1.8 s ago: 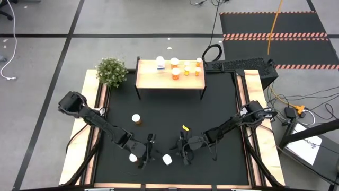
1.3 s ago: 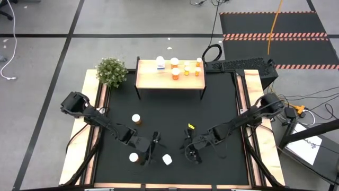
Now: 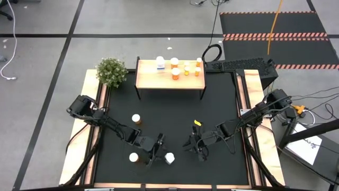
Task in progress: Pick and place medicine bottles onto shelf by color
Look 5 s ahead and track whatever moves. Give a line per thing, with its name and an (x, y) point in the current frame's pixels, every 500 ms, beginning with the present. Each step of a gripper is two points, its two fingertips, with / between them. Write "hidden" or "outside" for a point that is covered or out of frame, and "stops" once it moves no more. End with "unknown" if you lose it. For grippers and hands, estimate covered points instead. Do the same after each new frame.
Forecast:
white square medicine bottle: (169, 158) (169, 161) (169, 161) (167, 144) (164, 121) (155, 84) (158, 76) (161, 71) (162, 73) stops
left gripper: (171, 154)/(166, 161) (169, 155)/(164, 165) (172, 157)/(166, 165) (168, 140)/(165, 148) (164, 118)/(162, 126) (155, 80)/(154, 88) (158, 73)/(158, 81) (161, 68)/(161, 75) (162, 70)/(162, 77) stops

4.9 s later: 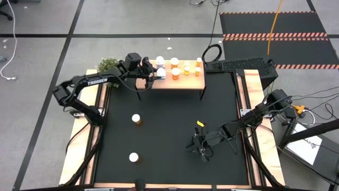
left gripper: (162, 71)/(162, 78) (162, 70)/(162, 78) (162, 70)/(161, 78) (162, 69)/(161, 77) (161, 68)/(161, 76) (160, 69)/(160, 75) (159, 69)/(159, 75) (158, 69)/(158, 76) (152, 77)/(152, 84) (143, 90)/(143, 97) (139, 109)/(138, 116)

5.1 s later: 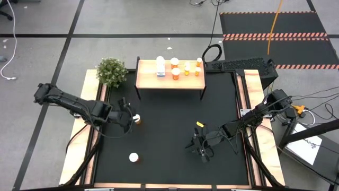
amber bottle with white cap: (137, 119) (137, 119) (137, 120) (137, 120) (138, 120) (141, 119) (144, 109) (143, 90) (145, 74) (147, 59) (147, 59)
left gripper: (138, 113)/(137, 120) (139, 115)/(136, 125) (139, 116)/(136, 125) (139, 116)/(136, 125) (140, 117)/(136, 125) (142, 116)/(140, 124) (145, 106)/(143, 114) (144, 84)/(143, 94) (145, 69)/(145, 79) (146, 55)/(148, 63) (146, 56)/(149, 61)

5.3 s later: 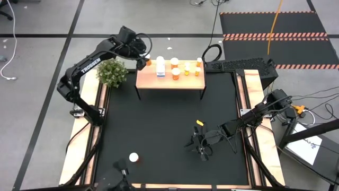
left gripper: (146, 56)/(149, 60) (146, 57)/(150, 61) (146, 59)/(151, 62) (146, 59)/(151, 63) (145, 56)/(150, 62) (143, 72)/(146, 80) (141, 99)/(140, 110) (139, 120)/(136, 132) (137, 141)/(132, 154) (137, 151)/(131, 163) (138, 153)/(131, 162)

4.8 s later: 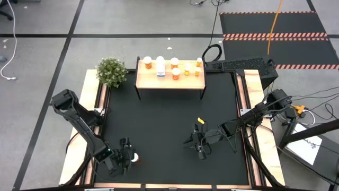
amber bottle with white cap: (135, 158) (135, 157) (136, 156) (136, 155) (136, 155) (137, 155) (137, 155) (139, 150) (142, 132) (143, 103) (144, 80)
left gripper: (138, 153)/(131, 163) (138, 152)/(132, 162) (139, 152)/(133, 161) (139, 152)/(133, 160) (139, 152)/(133, 160) (139, 152)/(133, 160) (139, 151)/(133, 159) (141, 147)/(136, 155) (143, 128)/(140, 137) (143, 99)/(142, 107) (144, 77)/(145, 84)

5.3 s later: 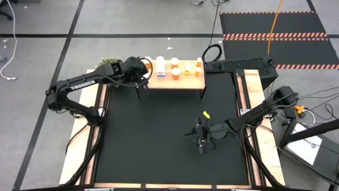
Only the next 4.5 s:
left gripper: (145, 71)/(148, 77) (145, 70)/(150, 74) (144, 69)/(151, 74) (145, 66)/(152, 72) (144, 64)/(150, 73) (144, 87)/(144, 98) (145, 103)/(143, 110) (145, 108)/(144, 111) (142, 109)/(142, 111) (140, 109)/(140, 110)
right gripper: (183, 135)/(185, 140) (189, 126)/(190, 131) (189, 126)/(190, 131) (189, 126)/(190, 131) (191, 125)/(193, 130) (200, 118)/(202, 120) (203, 118)/(204, 119) (206, 121)/(206, 123) (208, 123)/(208, 124) (211, 122)/(211, 124)

